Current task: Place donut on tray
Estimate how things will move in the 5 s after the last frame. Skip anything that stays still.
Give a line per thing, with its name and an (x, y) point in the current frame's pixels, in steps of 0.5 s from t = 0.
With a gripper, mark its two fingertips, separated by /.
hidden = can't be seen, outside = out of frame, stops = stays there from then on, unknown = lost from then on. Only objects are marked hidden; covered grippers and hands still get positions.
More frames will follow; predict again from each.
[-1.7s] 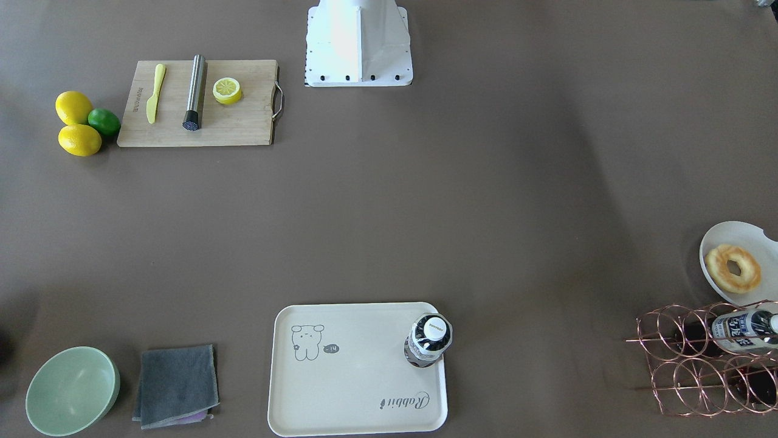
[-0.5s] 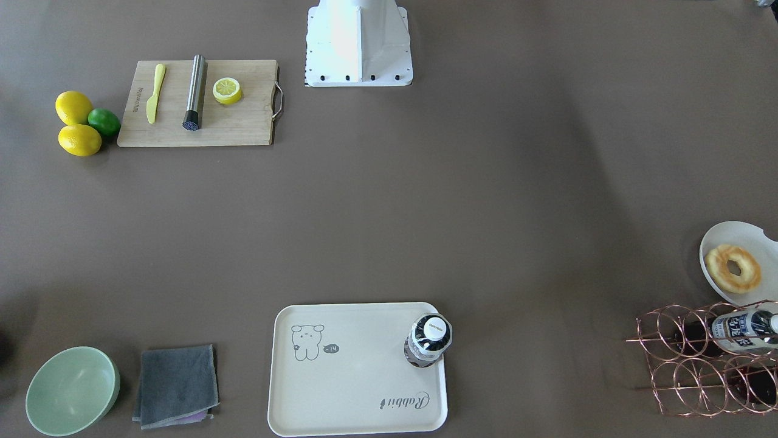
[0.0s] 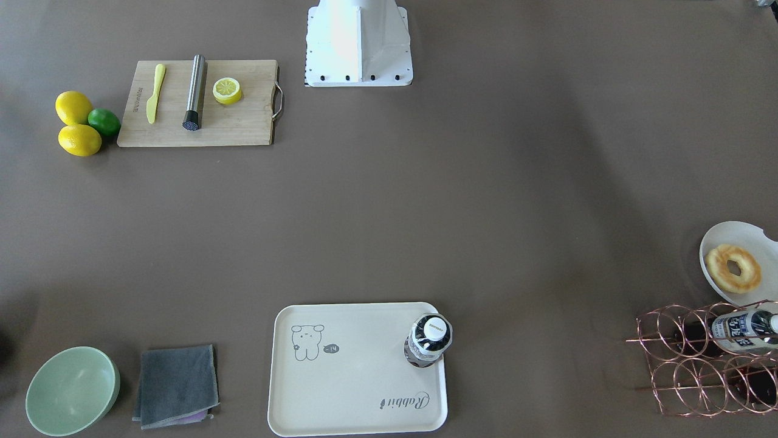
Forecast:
white plate: (743, 264) (743, 264) (743, 264) (743, 264) (743, 264) (743, 264) (742, 264) (742, 263) (741, 251) (739, 228) (738, 212)
golden donut: (733, 269) (733, 269) (733, 269) (733, 269) (733, 269) (733, 269) (733, 269) (732, 268) (730, 255) (726, 230) (723, 213)
robot's left gripper: outside outside outside outside/(777, 227) outside outside outside/(777, 268) outside outside outside outside

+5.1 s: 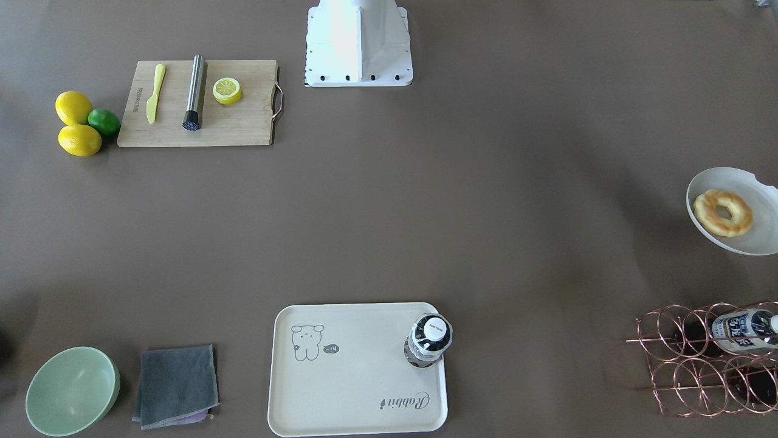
white plate: (738, 212) (654, 199) (569, 187) (484, 174) (386, 161) (327, 149) (325, 147) (323, 145) (325, 145) (324, 149) (317, 164)
golden donut: (723, 213) (641, 201) (558, 189) (475, 177) (378, 165) (319, 154) (317, 152) (316, 150) (317, 150) (317, 152) (309, 167)
robot's left gripper: outside (732, 206)/(731, 205) (628, 179)/(627, 179) (505, 171)/(504, 171) (420, 157)/(419, 157) (384, 141)/(383, 141) (380, 137)/(379, 137) (380, 136)/(379, 136) (380, 136)/(379, 136) (381, 133)/(380, 133) (426, 132)/(397, 128)
robot's right gripper: outside outside (23, 185)/outside (162, 144)/(123, 147) (271, 118)/(229, 117) (302, 108)/(264, 106) (298, 112)/(274, 107) (294, 116)/(279, 113) (293, 117)/(286, 115) stops

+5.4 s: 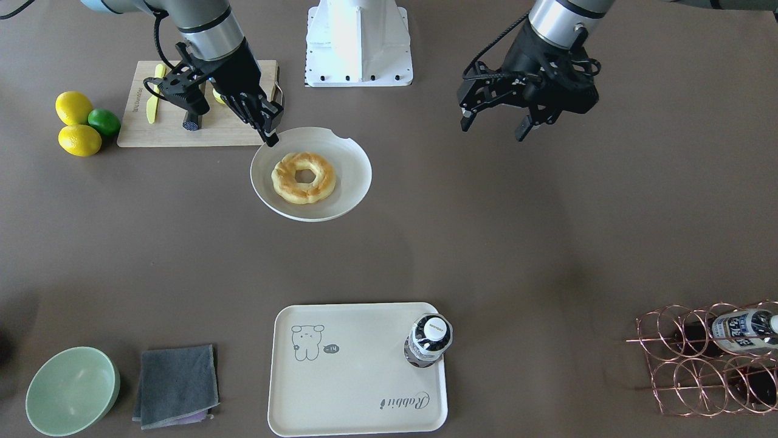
white plate: (311, 174) (294, 267) (305, 321) (316, 371) (331, 371) stops
golden donut: (304, 178) (289, 267) (300, 319) (312, 369) (333, 369) stops
robot's left gripper: (505, 139)/(455, 130) (564, 148)/(513, 138) (576, 149)/(525, 140) (578, 148)/(527, 139) (594, 151)/(543, 142) (720, 165)/(664, 152) outside outside outside outside outside
robot's right gripper: (277, 140)/(275, 139) (267, 226)/(266, 225) (297, 314)/(296, 312) (316, 324)/(308, 312) (281, 334)/(253, 302) (115, 291)/(71, 268) outside outside outside stops

